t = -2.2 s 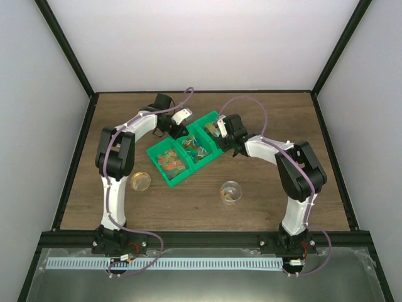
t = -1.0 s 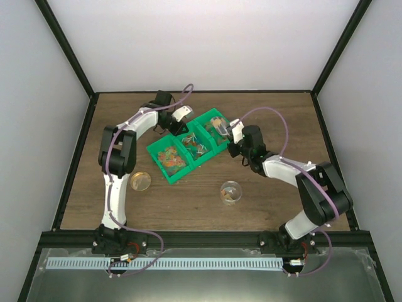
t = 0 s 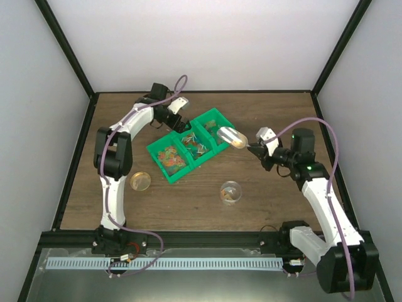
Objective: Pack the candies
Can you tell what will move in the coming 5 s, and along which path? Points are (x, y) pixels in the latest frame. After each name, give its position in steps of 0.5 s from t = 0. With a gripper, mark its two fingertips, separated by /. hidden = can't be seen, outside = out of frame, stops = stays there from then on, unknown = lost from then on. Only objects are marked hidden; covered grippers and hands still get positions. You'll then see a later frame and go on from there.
green three-compartment candy bin: (192, 145) (192, 145) (192, 145) (192, 145) (192, 145) (192, 145) (192, 145) (192, 145) (192, 145) (192, 145) (200, 139)
metal scoop: (236, 139) (239, 160) (243, 182) (247, 190) (249, 188) (251, 188) (251, 185) (249, 173) (236, 151) (226, 150) (224, 148)
robot's left gripper: (177, 118)/(190, 128) (175, 123)/(188, 133) (174, 125)/(188, 135) (175, 124)/(188, 133) (176, 123)/(190, 132) (177, 123)/(190, 131) (177, 124)/(190, 132) (171, 124)/(183, 134) (172, 120)/(180, 130) (182, 128)/(186, 130) (188, 127)/(190, 128)
robot's right gripper: (249, 148)/(250, 146) (258, 176)/(259, 174) (259, 193)/(260, 191) (264, 193)/(265, 191) (267, 190)/(267, 188) (266, 188)/(266, 186) (267, 185)/(267, 183) (264, 172)/(264, 170) (245, 150)/(246, 148) (236, 153)/(237, 152) (235, 151)/(236, 150)

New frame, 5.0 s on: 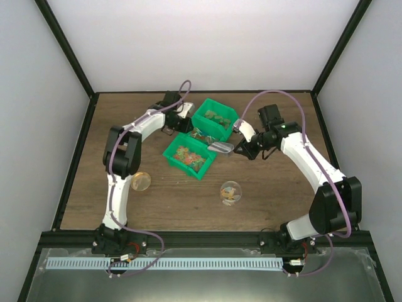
metal scoop: (224, 148) (211, 158) (208, 160) (203, 164) (202, 163) (199, 163) (196, 160) (190, 158) (189, 158) (191, 159) (193, 158)
robot's left gripper: (189, 128)/(192, 128) (176, 122)/(190, 125) (170, 139)/(179, 142) (174, 141)/(179, 143) (179, 145)/(181, 146) stops
robot's right gripper: (235, 151)/(236, 150) (222, 160)/(223, 158) (217, 160)/(218, 158) (213, 159)/(214, 157) (212, 157)/(213, 155) (209, 159)/(209, 157) (207, 162)/(208, 160) (197, 159)/(198, 158) (198, 161)/(198, 159) (204, 164)/(204, 163) (205, 162)/(206, 161)

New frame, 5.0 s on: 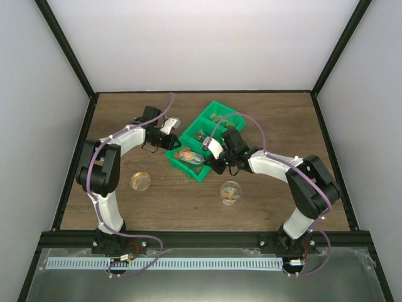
metal scoop: (193, 158) (198, 161) (208, 158) (228, 163) (239, 179) (244, 186) (246, 188) (247, 188) (247, 187) (250, 185) (241, 174)
robot's left gripper: (179, 144)/(180, 145) (173, 143)/(185, 146) (166, 135)/(180, 137) (167, 133)/(181, 136) (168, 135)/(181, 137) (169, 133)/(182, 136) (170, 133)/(182, 136) (170, 133)/(182, 136) (168, 131)/(180, 134) (167, 131)/(179, 134) (166, 135)/(178, 138)
robot's right gripper: (205, 162)/(206, 161) (210, 166)/(211, 164) (217, 165)/(217, 164) (249, 169)/(250, 167) (258, 187)/(258, 185) (261, 191)/(261, 189) (263, 192)/(263, 190) (265, 190)/(265, 188) (262, 189)/(262, 187) (264, 184)/(264, 182) (263, 177)/(263, 175)

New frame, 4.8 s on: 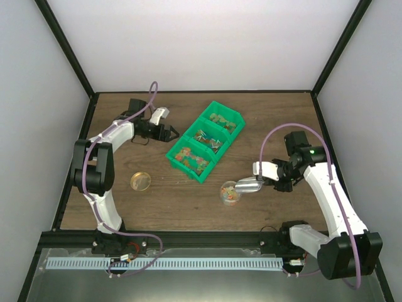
metal scoop: (251, 185) (223, 154) (199, 159) (204, 163) (198, 160) (191, 157) (191, 160) (193, 161) (194, 158) (195, 153) (210, 153)
robot's left gripper: (166, 133)/(178, 135) (162, 139)/(174, 143) (164, 142)/(174, 145) (172, 144)/(178, 146) (177, 147)/(179, 148) (178, 147)/(179, 148) (178, 147)/(180, 148) (177, 146)/(179, 146) (172, 142)/(180, 144) (165, 136)/(175, 137) (164, 137)/(175, 139)
robot's right gripper: (265, 184)/(265, 182) (235, 154)/(236, 152) (209, 160)/(209, 158) (213, 162)/(214, 161) (205, 158)/(206, 157) (200, 159)/(201, 158) (199, 164)/(200, 163) (203, 165)/(204, 163) (205, 164)/(206, 162) (209, 162)/(210, 160) (223, 158)/(223, 156)

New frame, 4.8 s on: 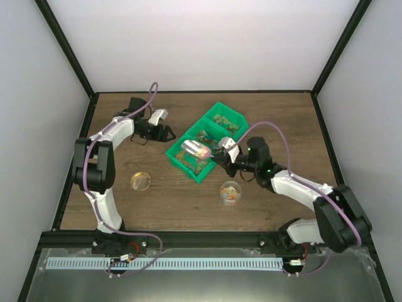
metal scoop: (199, 150) (231, 158) (243, 175) (246, 187) (247, 187) (249, 189) (247, 190) (246, 189) (246, 188) (242, 174) (248, 159)
robot's left gripper: (164, 136)/(175, 137) (165, 137)/(175, 138) (165, 139)/(175, 141) (165, 137)/(176, 139) (166, 137)/(176, 139) (166, 136)/(176, 138) (166, 137)/(176, 139) (165, 138)/(176, 139) (166, 137)/(176, 138) (166, 136)/(176, 138) (149, 128)/(162, 128)
robot's right gripper: (212, 158)/(213, 156) (247, 165)/(248, 163) (258, 182)/(259, 180) (261, 192)/(262, 190) (264, 189)/(264, 187) (266, 190)/(266, 187) (263, 190)/(263, 188) (262, 188)/(262, 186) (260, 186)/(260, 184) (259, 178)/(259, 176) (259, 165)/(260, 164)

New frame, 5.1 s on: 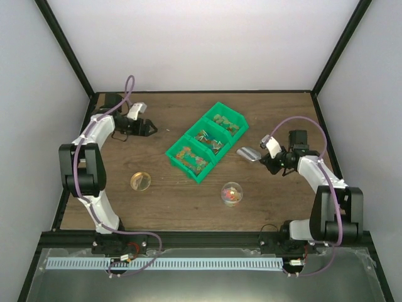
gold jar lid: (140, 181) (140, 181) (140, 181) (140, 181) (140, 181) (157, 174) (179, 180) (186, 187) (187, 187) (188, 186) (189, 179)
robot's left gripper: (143, 129)/(156, 130) (128, 149)/(142, 153) (121, 160)/(136, 167) (126, 170)/(136, 176) (134, 173)/(138, 176) (149, 170)/(149, 170) (175, 178)/(175, 178) (184, 184)/(184, 184) (184, 184)/(185, 184) (184, 182)/(186, 184) (143, 121)/(156, 130)
robot's right gripper: (261, 161)/(262, 160) (259, 163)/(261, 161) (257, 174)/(266, 166) (257, 150)/(271, 133) (248, 153)/(257, 131) (223, 169)/(222, 148) (196, 196)/(188, 178) (190, 195)/(184, 185) (194, 195)/(188, 186) (192, 188)/(190, 186) (195, 169)/(195, 165)

